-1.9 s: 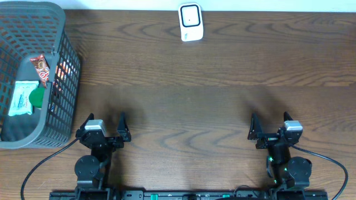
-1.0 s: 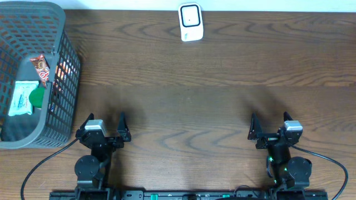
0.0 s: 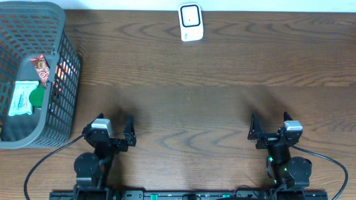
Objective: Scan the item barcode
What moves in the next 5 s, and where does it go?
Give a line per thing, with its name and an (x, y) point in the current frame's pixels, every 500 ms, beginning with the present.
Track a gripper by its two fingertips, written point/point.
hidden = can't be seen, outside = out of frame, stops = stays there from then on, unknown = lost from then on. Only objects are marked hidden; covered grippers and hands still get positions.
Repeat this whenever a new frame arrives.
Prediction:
robot's left gripper: (103, 114)/(131, 116) (91, 99)/(123, 98) (82, 106)/(116, 99) outside/(23, 63) outside/(3, 71) outside/(16, 77) (5, 98)/(33, 80) (17, 106)/(43, 89) (36, 118)/(59, 102) (37, 123)/(61, 107) (20, 121)/(42, 98)

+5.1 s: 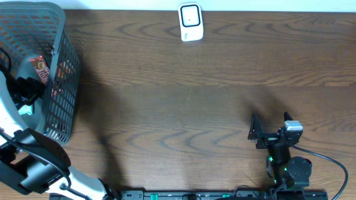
green-lidded jar: hidden hidden hidden hidden hidden hidden (27, 114) hidden hidden (151, 72) (163, 77)
robot's left gripper: (20, 124)/(43, 100) (34, 134)/(47, 108) (48, 145)/(54, 121) (53, 147)/(57, 123) (53, 144)/(56, 125) (40, 143)/(46, 126) (5, 123)/(11, 102) (24, 79)/(37, 55) (106, 62)/(124, 46) (146, 80)/(161, 67) (156, 81)/(169, 68)

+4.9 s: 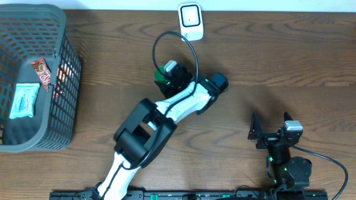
green-lidded jar: (162, 76) (165, 84) stops
robot's left gripper: (156, 80)/(169, 67) (153, 84)/(167, 70) (151, 74)/(170, 61) (118, 48)/(151, 39) outside/(28, 65) (15, 100)/(28, 71) (33, 124)/(38, 98) (35, 126)/(39, 100) (30, 126)/(31, 100) (29, 117)/(31, 104) (28, 115)/(28, 114)

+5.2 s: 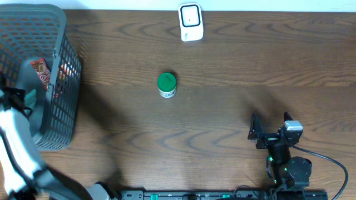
light teal wipes packet: (24, 103) (48, 116) (50, 117) (50, 117) (50, 117) (50, 117) (50, 117) (51, 116) (51, 116) (51, 115) (46, 108)
robot's left gripper: (11, 107)/(11, 106) outside/(2, 95) (31, 129)/(44, 105) (43, 132)/(55, 110) (52, 123)/(53, 122) (4, 97)/(5, 95) (30, 120)/(45, 103) (39, 120)/(63, 104) (38, 122)/(64, 108) (46, 127)/(70, 115) (52, 121)/(60, 117)

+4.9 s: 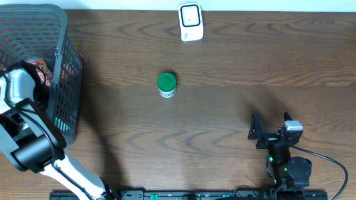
light teal wipes packet: (50, 113) (17, 77) (124, 44) (205, 64) (220, 97) stops
robot's left gripper: (55, 124)/(63, 120) (7, 76)/(17, 71) (93, 31)/(104, 30) (213, 71)/(221, 75) (202, 81)/(224, 93) (216, 85)/(217, 85) (210, 100)/(211, 101) (205, 91)/(213, 94) (83, 26)/(122, 22) outside/(28, 51) (16, 79)/(40, 61)

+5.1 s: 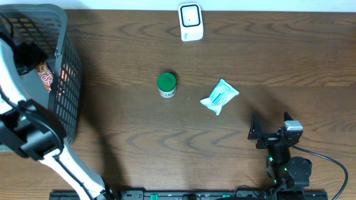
red candy bar: (47, 78) (47, 78) (47, 78) (47, 78) (47, 78) (47, 78) (47, 78) (25, 83) (70, 34) (138, 66) (192, 92)
robot's left gripper: (20, 82)/(44, 64) (27, 82)/(49, 65) (28, 82)/(49, 65) (23, 90)/(43, 72) (26, 89)/(45, 71) (38, 90)/(56, 73) (52, 85)/(52, 85) (19, 91)/(20, 90) (83, 41)/(84, 41) (192, 68)/(193, 68) (183, 85)/(201, 88)

